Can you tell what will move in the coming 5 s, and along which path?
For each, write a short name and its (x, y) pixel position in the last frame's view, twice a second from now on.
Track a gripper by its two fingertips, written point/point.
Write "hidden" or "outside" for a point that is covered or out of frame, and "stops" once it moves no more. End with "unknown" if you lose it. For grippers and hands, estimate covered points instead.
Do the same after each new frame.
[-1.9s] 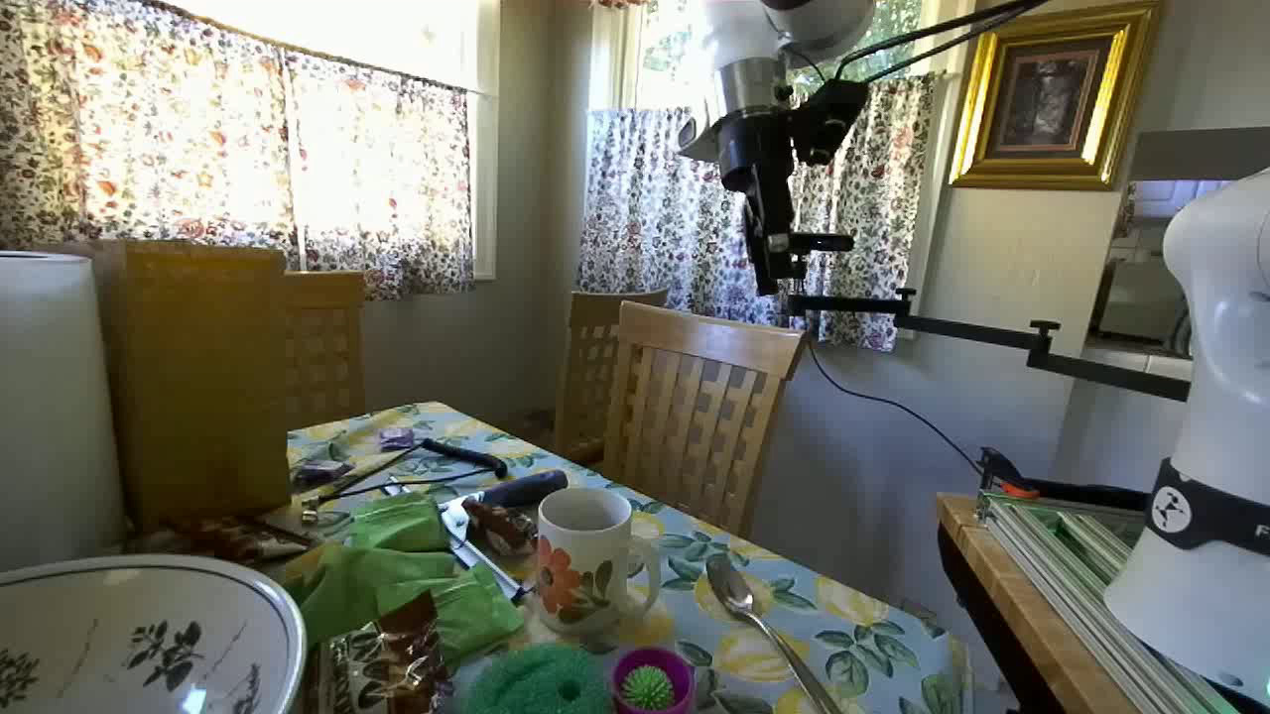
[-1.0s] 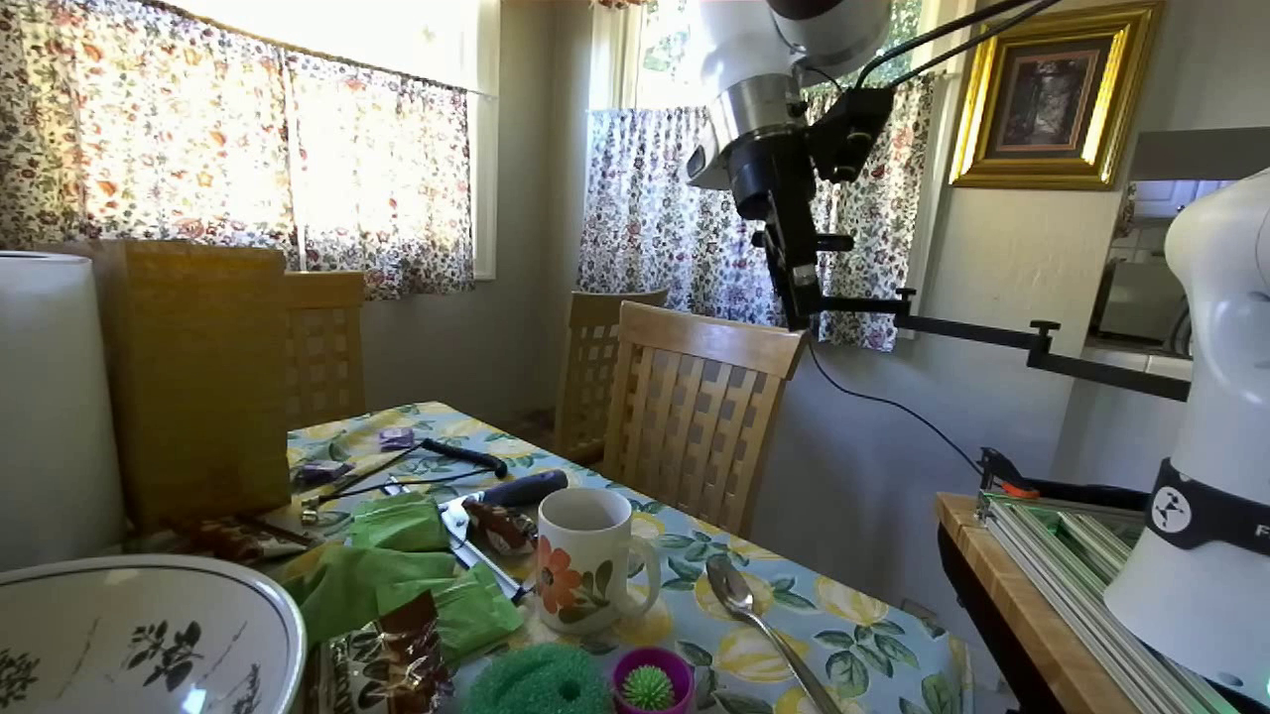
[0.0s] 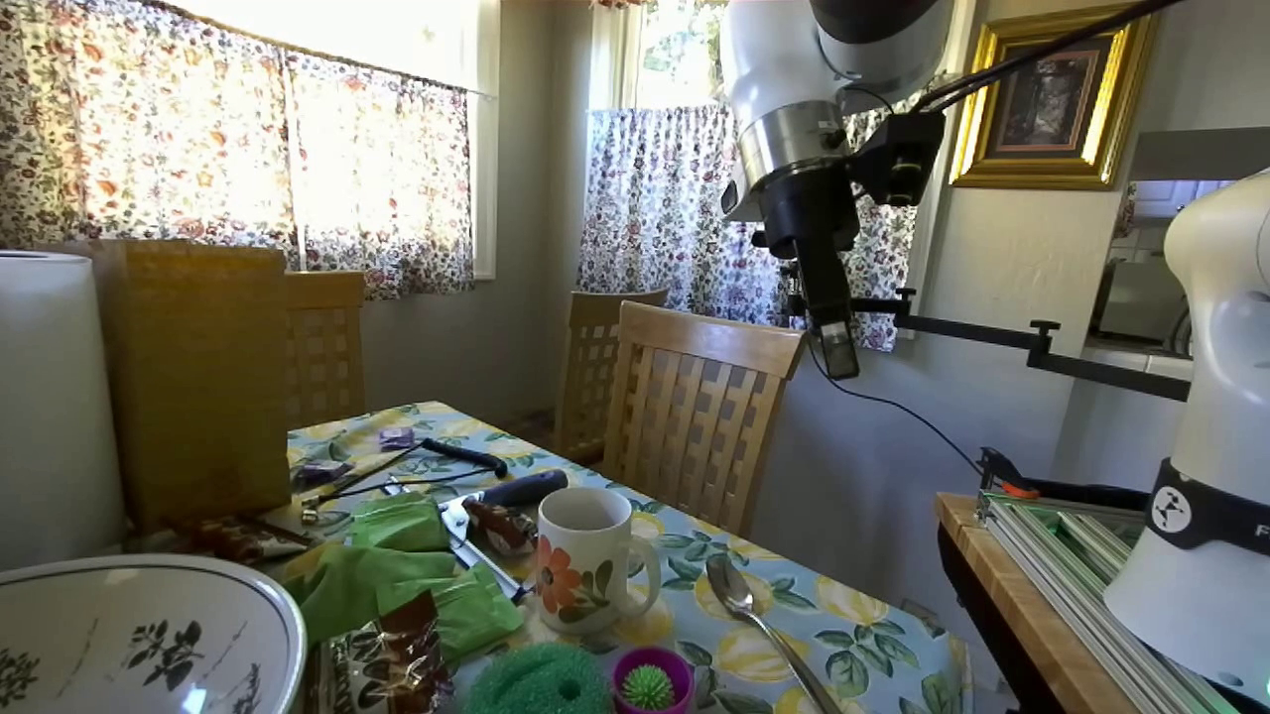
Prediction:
gripper: (844, 378)/(844, 378) (784, 377)/(757, 372) (803, 409)/(757, 413) (814, 418)/(754, 421) (817, 425)/(754, 426) (836, 451)/(773, 461) (851, 515)/(791, 543) (856, 590)/(793, 625) (860, 637)/(787, 666) (850, 638)/(773, 656) (852, 643)/(777, 661)

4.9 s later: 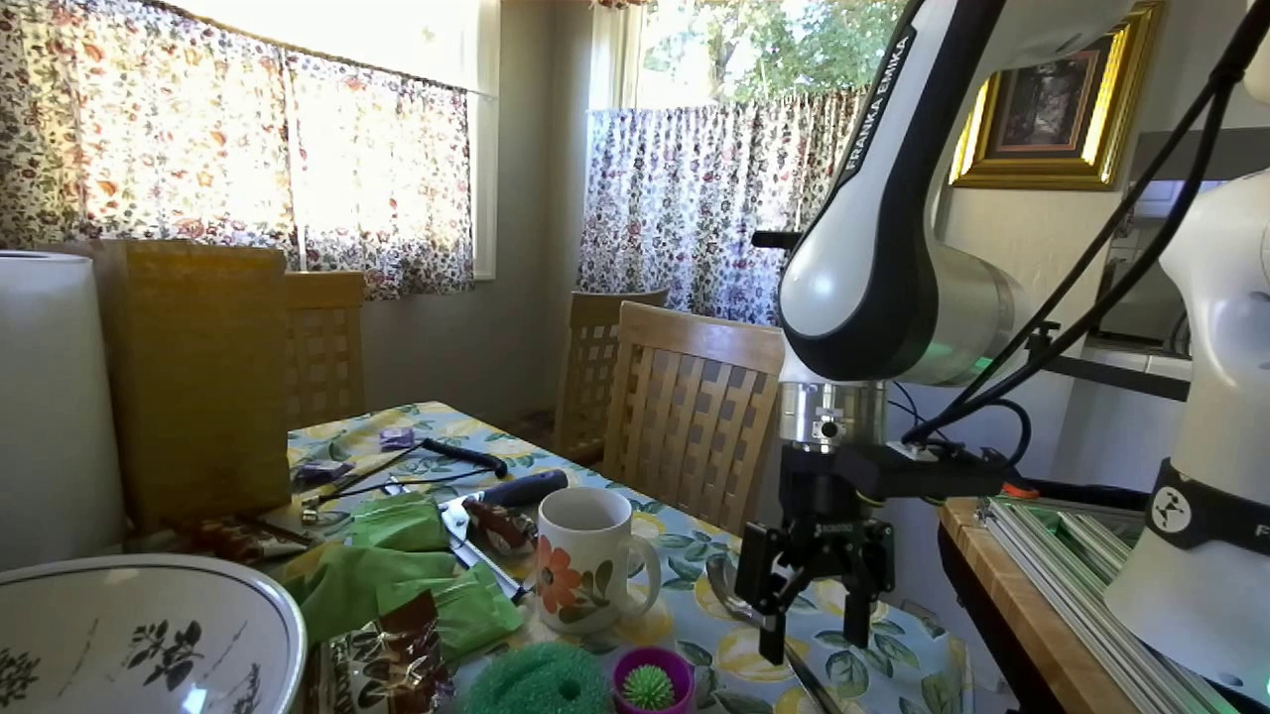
gripper: (852, 641)/(775, 658) (844, 633)/(767, 647) (829, 616)/(755, 622) (824, 628)/(767, 633) (827, 639)/(778, 643) (842, 651)/(785, 652) (839, 650)/(787, 650) (829, 645)/(789, 646) (815, 625)/(783, 624) stops

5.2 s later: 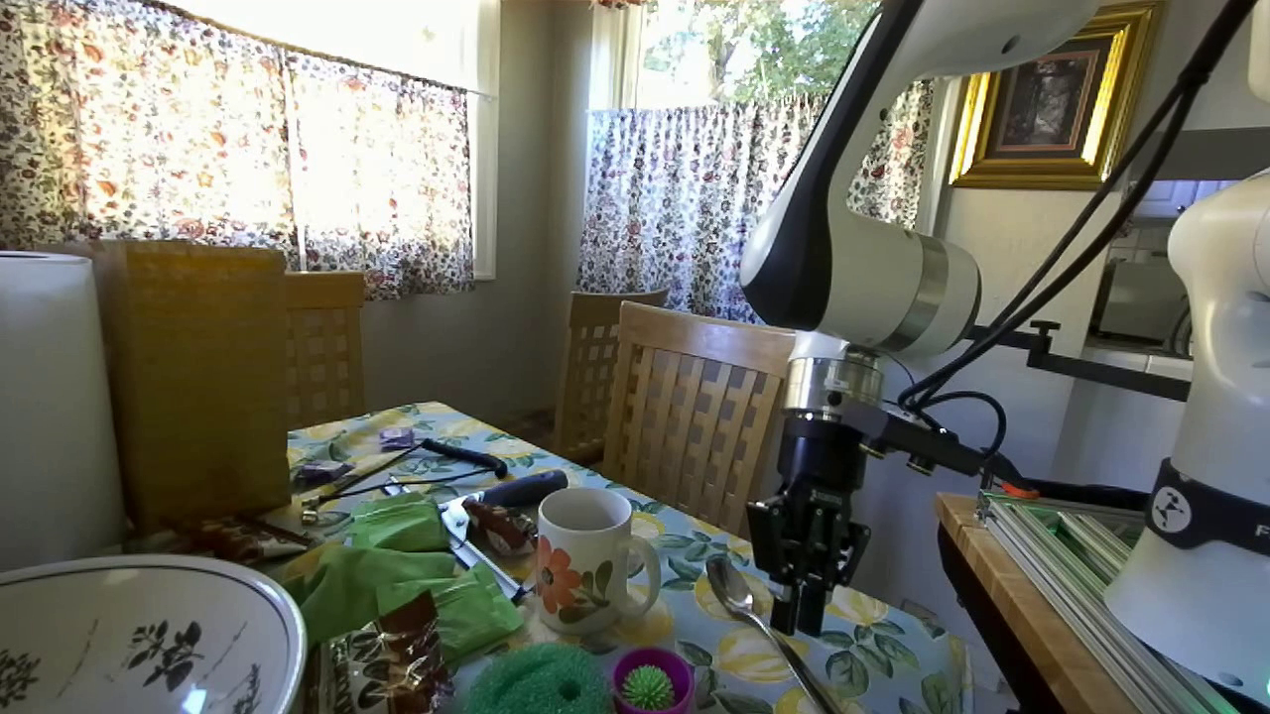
metal spoon: (774, 637) (774, 637) (769, 638) (762, 640) (754, 642) stops
gripper: (809, 632)/(785, 631) (804, 638)/(782, 637) (803, 642)/(785, 642) (798, 647)/(780, 646) (786, 650)/(776, 650) (773, 651)/(772, 651) (773, 648)/(756, 647) (776, 625)/(723, 623) (779, 631)/(725, 631) (775, 640)/(734, 641) (771, 646)/(736, 649)

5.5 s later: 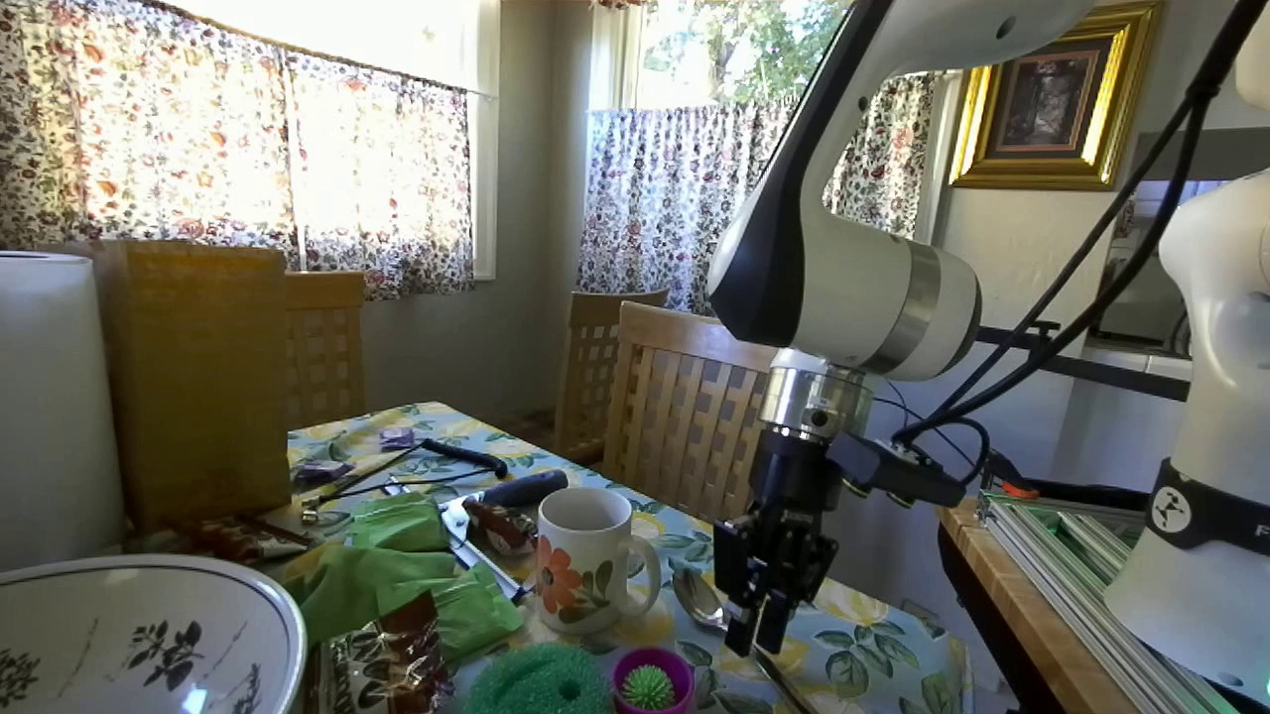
gripper: (768, 647)/(740, 650) (776, 653)/(749, 660) (786, 648)/(743, 660) (786, 648)/(743, 660) (798, 639)/(735, 655) (790, 647)/(725, 664) (781, 644)/(713, 661) (780, 653)/(713, 673) (756, 667)/(721, 678) (743, 673)/(733, 676) (739, 673)/(734, 674)

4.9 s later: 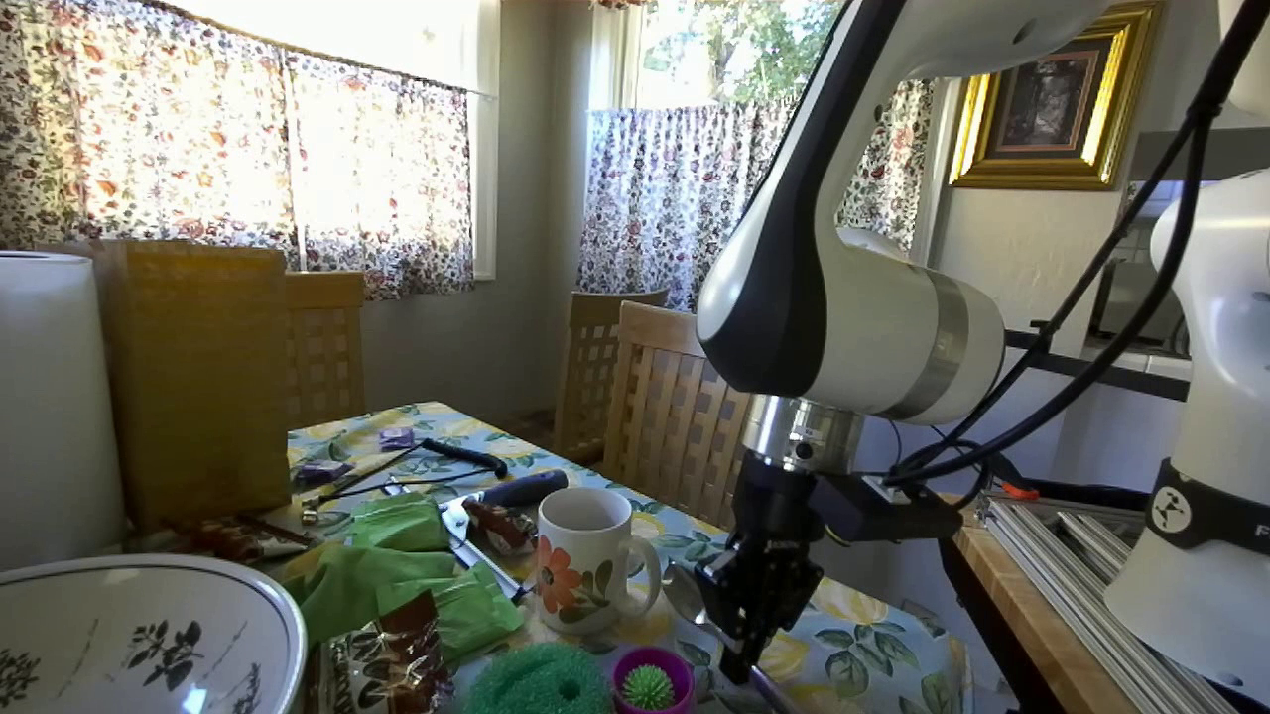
metal spoon: (730, 645) (745, 645) (758, 618) (769, 553) (780, 487) (802, 457) (837, 467) (882, 569) (788, 681) (564, 711) hidden
gripper: (739, 673)/(734, 674) (739, 670)/(734, 671) (758, 651)/(752, 652) (734, 574)/(728, 572) (750, 501)/(743, 497) (779, 468)/(772, 463) (816, 489)/(810, 482) (845, 605)/(838, 596) outside outside outside

